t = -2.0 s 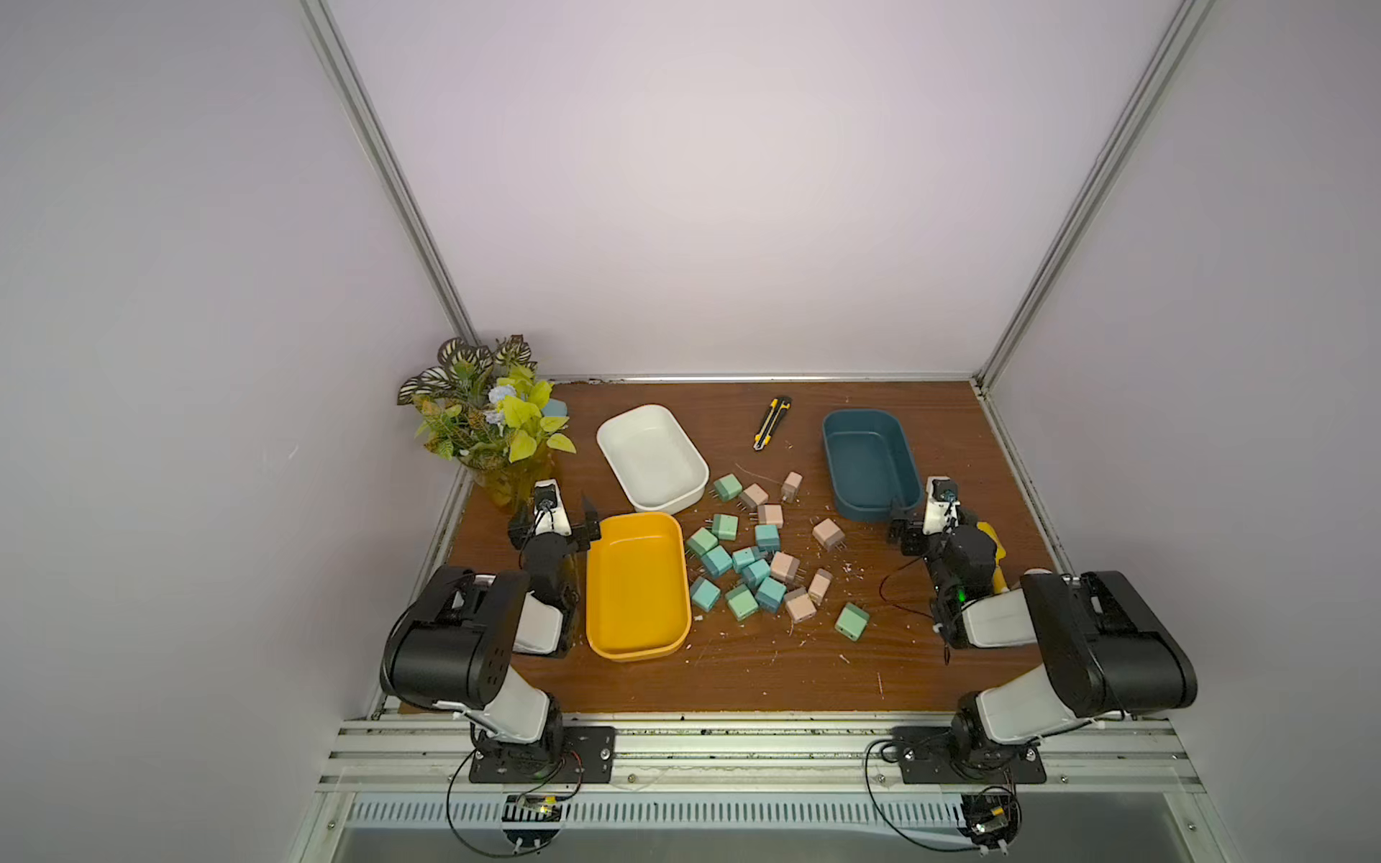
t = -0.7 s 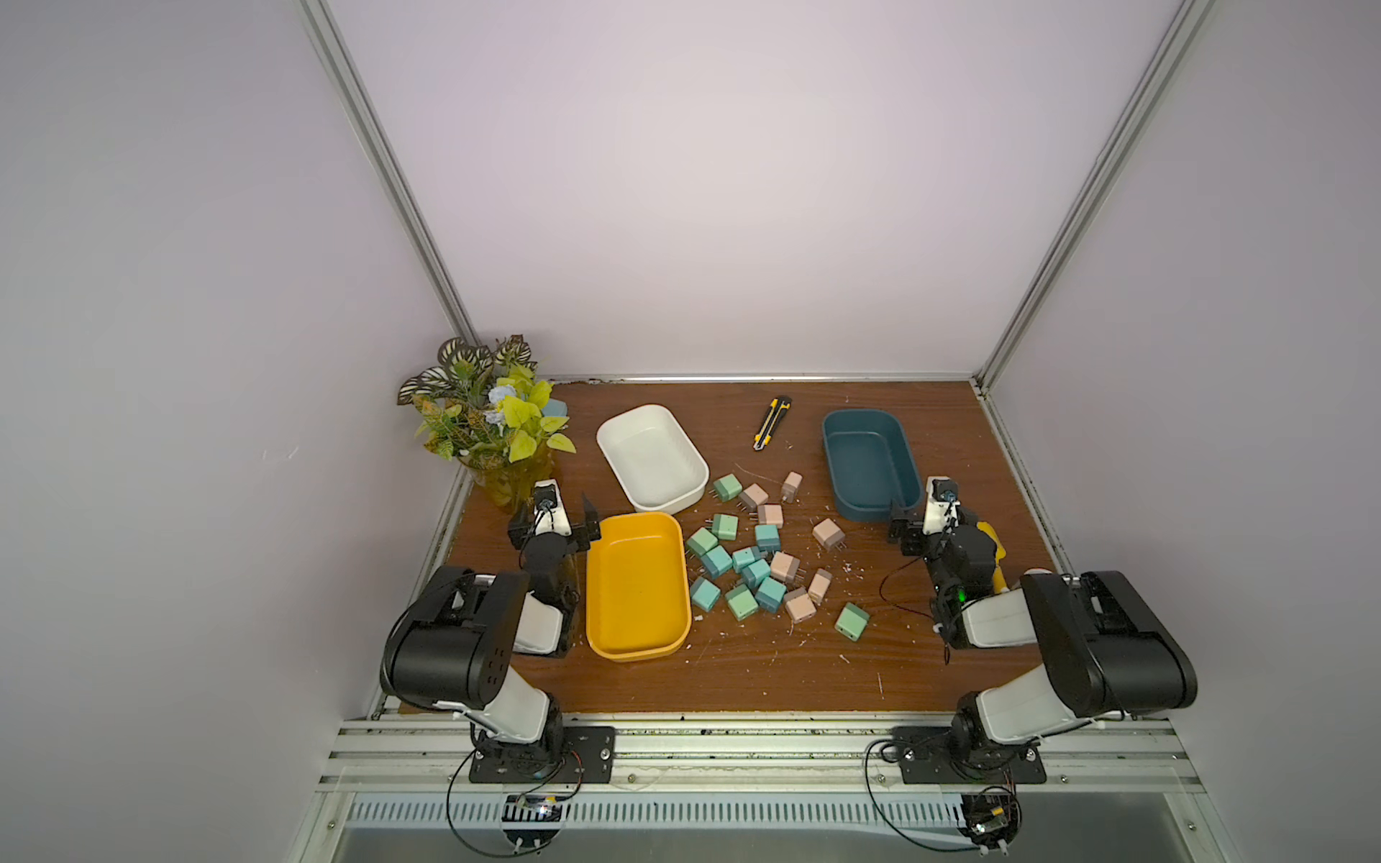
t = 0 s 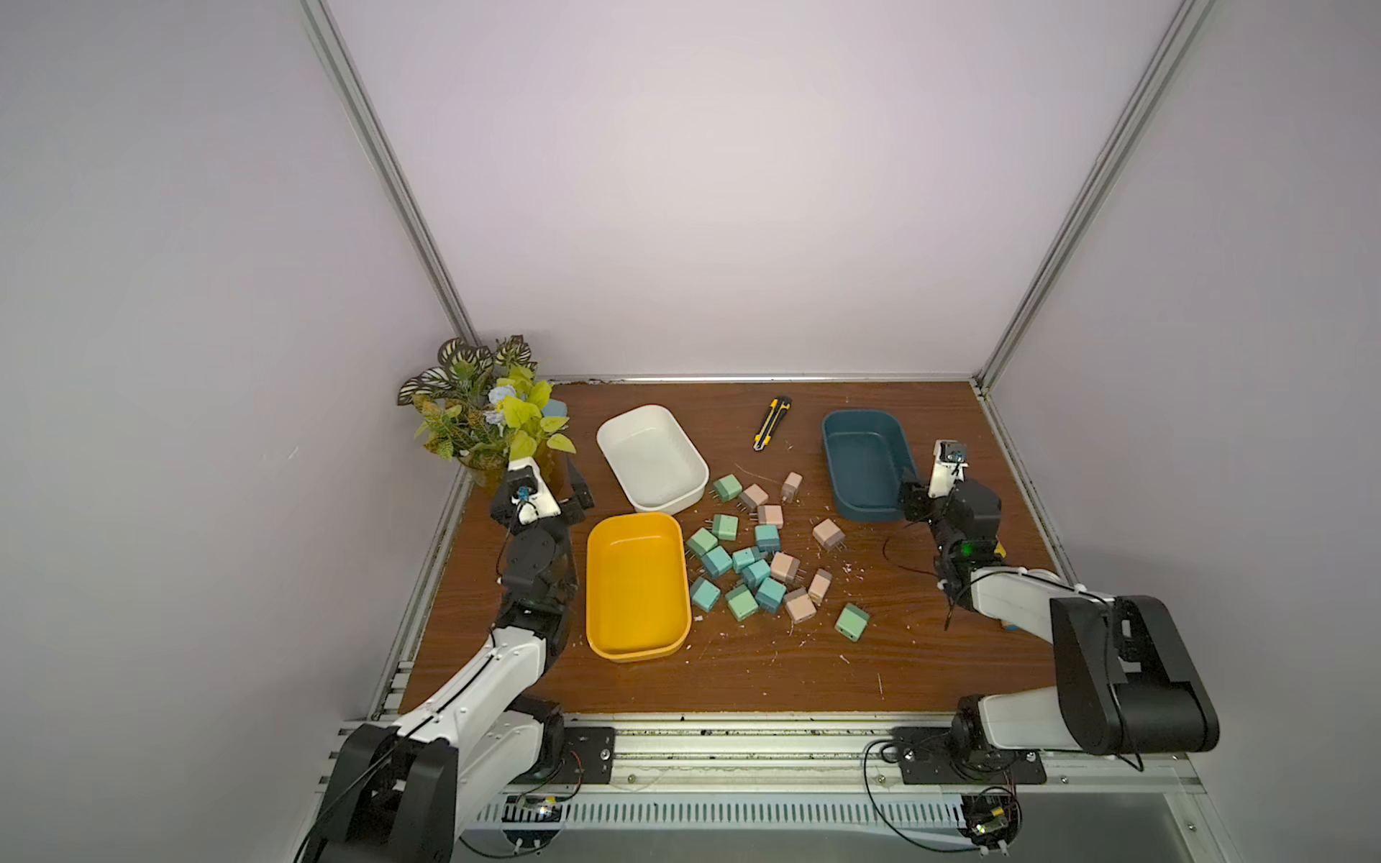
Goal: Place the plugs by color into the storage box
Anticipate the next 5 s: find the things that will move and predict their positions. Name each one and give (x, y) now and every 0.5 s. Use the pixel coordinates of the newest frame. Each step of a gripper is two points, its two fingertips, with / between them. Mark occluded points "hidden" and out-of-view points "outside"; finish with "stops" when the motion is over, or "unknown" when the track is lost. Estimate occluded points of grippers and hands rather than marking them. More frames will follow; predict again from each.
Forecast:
left gripper: (507, 472)/(570, 464) (600, 431)/(652, 427) (699, 531)/(729, 550) (719, 550)/(729, 600) (723, 551)/(732, 607) (723, 555)/(737, 611) (726, 557)/(741, 611) (733, 549)/(747, 602) (740, 540)/(754, 592) (751, 515)/(770, 565) (768, 464)/(803, 509)
right gripper: (904, 479)/(954, 472) (848, 509)/(883, 496) (846, 574)/(861, 552) (848, 598)/(861, 570) (842, 611)/(857, 585) (836, 622)/(857, 603) (839, 623)/(856, 605) (836, 607)/(851, 589) (833, 592)/(846, 573) (838, 558)/(850, 539) (857, 496)/(865, 479)

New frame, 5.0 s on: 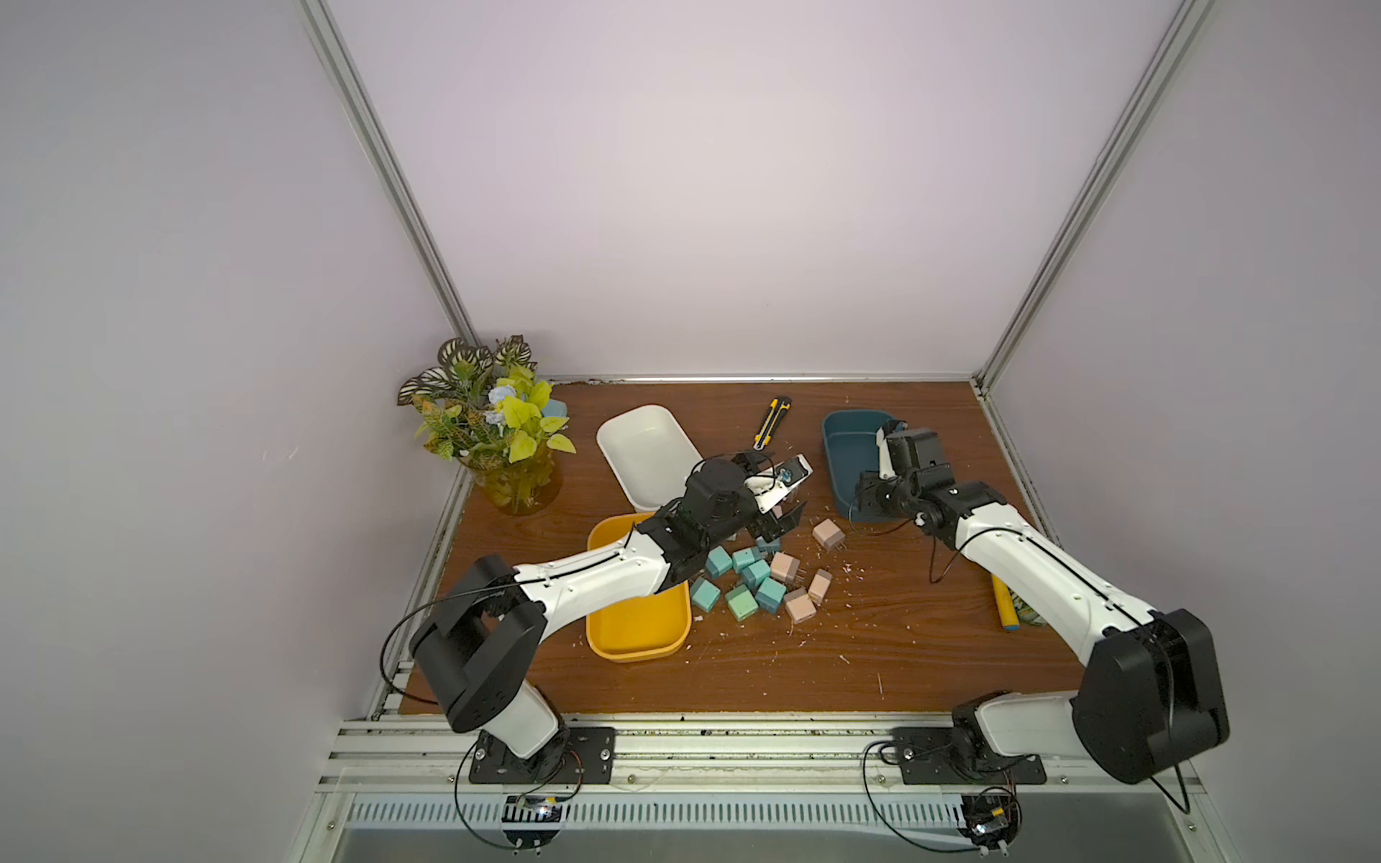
left gripper: (768, 464)/(803, 509) (770, 469)/(803, 513) (772, 474)/(804, 516) (775, 479)/(805, 520) (779, 485)/(814, 520) (779, 494)/(814, 531) (764, 542)/(785, 574) (786, 569)/(802, 601) (810, 570)/(822, 595) stops
right gripper: (857, 496)/(865, 479) (855, 491)/(864, 471) (854, 486)/(862, 463) (852, 481)/(861, 455) (842, 498)/(850, 475) (848, 526)/(857, 503) (863, 563)/(872, 542) (866, 583)/(875, 564) (873, 588)/(881, 568) stops

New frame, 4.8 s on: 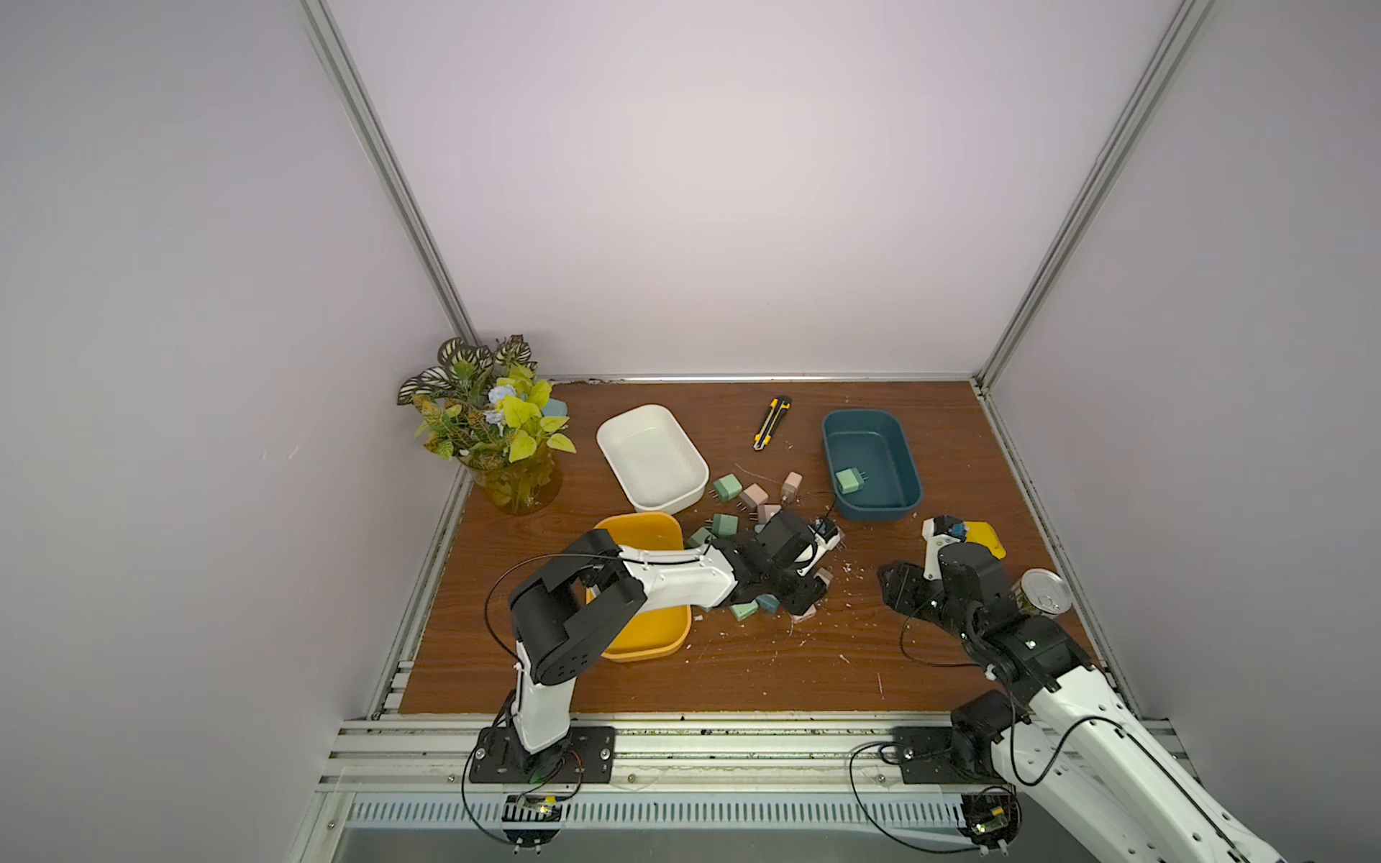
pink plug: (820, 585) (820, 585) hidden hidden (785, 518) hidden hidden hidden hidden hidden hidden
left gripper: (811, 576)/(826, 593) (814, 578)/(829, 589) (823, 569)/(838, 580) (816, 547)/(831, 558) (772, 504)/(787, 515) (720, 479)/(732, 491) (668, 455)/(677, 468) (668, 454)/(680, 468) (676, 455)/(694, 468) (673, 479)/(695, 491) (664, 508)/(688, 522)
right gripper: (878, 587)/(885, 567) (880, 585)/(887, 565) (887, 582)/(893, 561) (881, 575)/(888, 553) (842, 560)/(850, 538) (777, 552)/(784, 529) (712, 544)/(719, 521) (707, 543)/(713, 519) (713, 542)/(721, 518) (723, 554)/(733, 532) (733, 571)/(744, 549)

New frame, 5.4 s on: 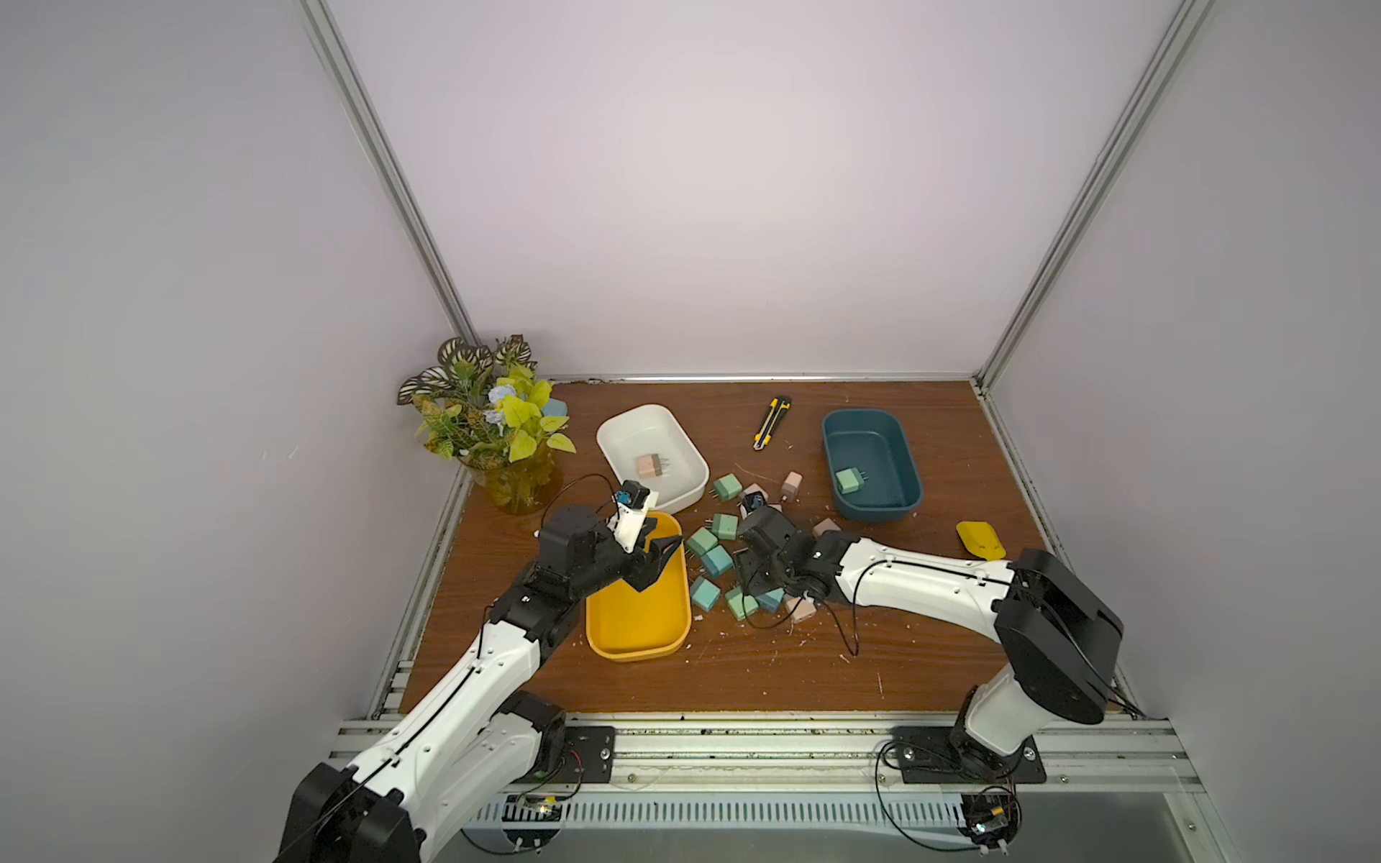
left gripper: (658, 526)/(684, 542) (678, 550)/(699, 565) (678, 550)/(699, 565) (672, 545)/(695, 559) (660, 535)/(684, 548) (625, 534)/(661, 541) (590, 533)/(637, 534) (583, 532)/(636, 531) (618, 534)/(660, 538) (669, 538)/(694, 551) (701, 542)/(721, 556)
right gripper: (740, 580)/(753, 559) (744, 583)/(760, 565) (744, 583)/(760, 565) (739, 573)/(752, 556) (714, 567)/(727, 550) (679, 591)/(688, 572) (644, 614)/(649, 593) (652, 614)/(649, 588) (702, 589)/(701, 564) (752, 573)/(754, 547) (773, 581)/(775, 555)

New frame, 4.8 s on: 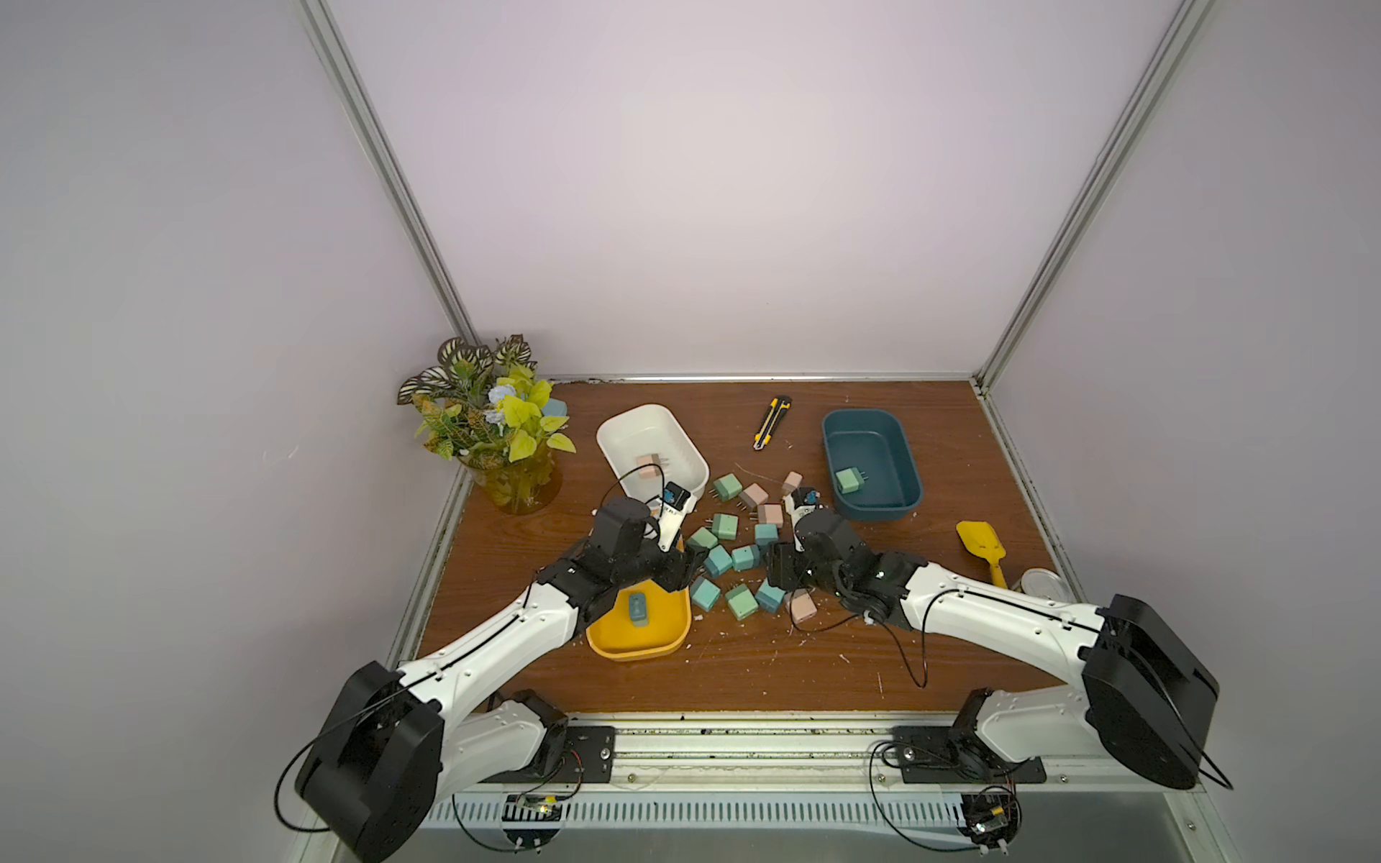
blue plug: (744, 557) (744, 557) hidden hidden hidden hidden hidden hidden hidden (658, 559) (658, 559)
left gripper: (688, 542)/(710, 554) (721, 542)/(738, 559) (740, 546)/(757, 561) (742, 547)/(757, 563) (744, 548)/(757, 565) (737, 547)/(750, 564) (724, 547)/(737, 561) (708, 545)/(721, 558) (679, 541)/(688, 554) (666, 534)/(675, 548) (662, 526)/(675, 542)
right gripper: (768, 578)/(770, 552) (779, 585)/(781, 559) (798, 589)/(798, 561) (797, 589)/(797, 562) (795, 589)/(797, 563) (784, 584)/(786, 558) (767, 576)/(769, 550) (747, 570)/(749, 545) (714, 574)/(715, 549) (700, 572)/(700, 546) (701, 570)/(701, 544)

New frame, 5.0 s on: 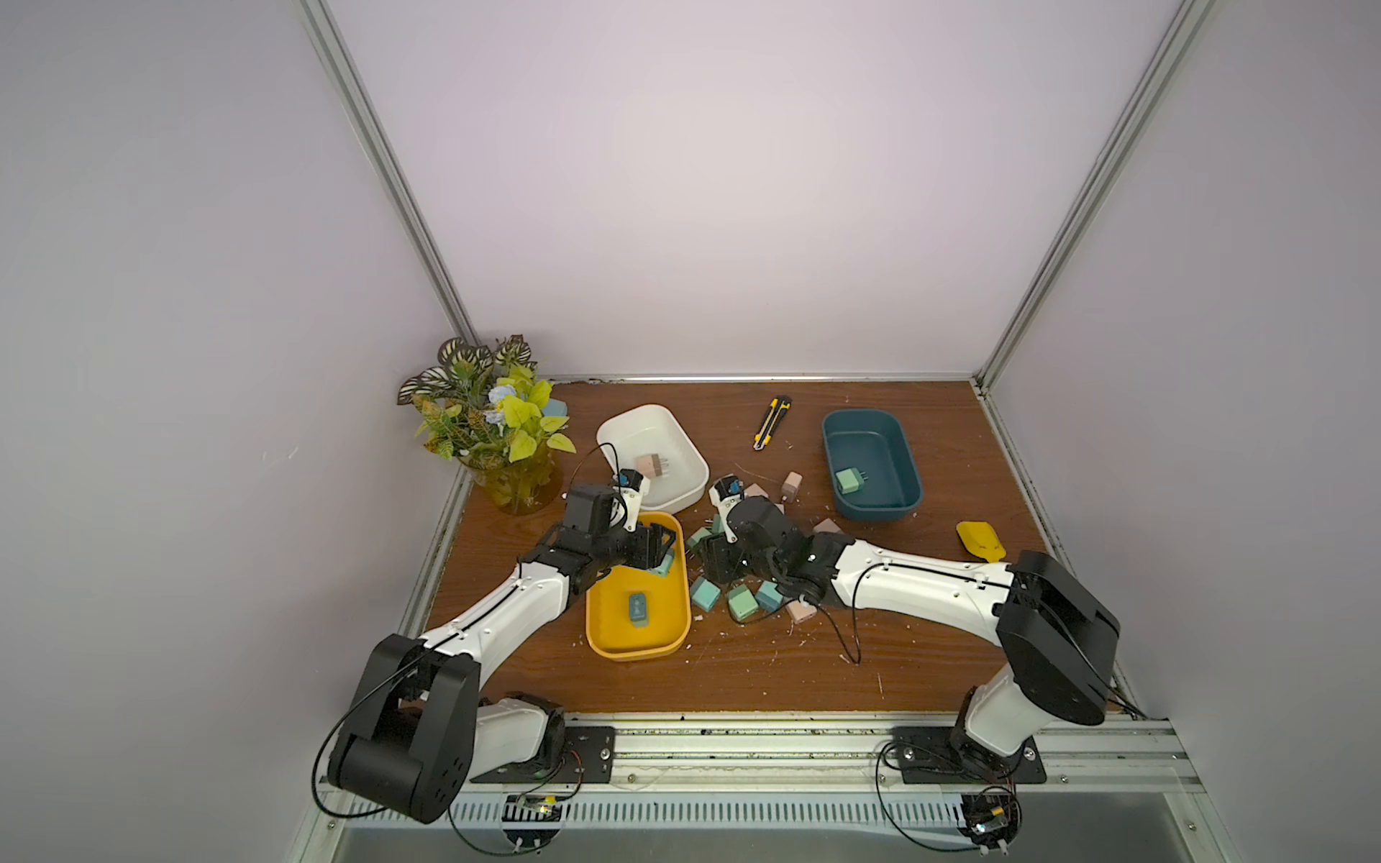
left gripper: (662, 526)/(675, 542) (656, 513)/(673, 524) (699, 513)/(723, 526) (733, 549)/(753, 575) (731, 586)/(751, 614) (730, 588)/(749, 613) (731, 580)/(749, 604) (711, 560)/(731, 577) (660, 518)/(686, 526) (619, 484)/(649, 484) (618, 480)/(649, 480)
right gripper: (701, 570)/(701, 544) (714, 563)/(716, 537) (777, 593)/(783, 570) (789, 615)/(800, 591) (792, 619)/(806, 599) (785, 605)/(798, 585) (776, 587)/(788, 567) (753, 562)/(763, 542) (711, 525)/(718, 506) (674, 496)/(678, 476) (656, 493)/(661, 473)

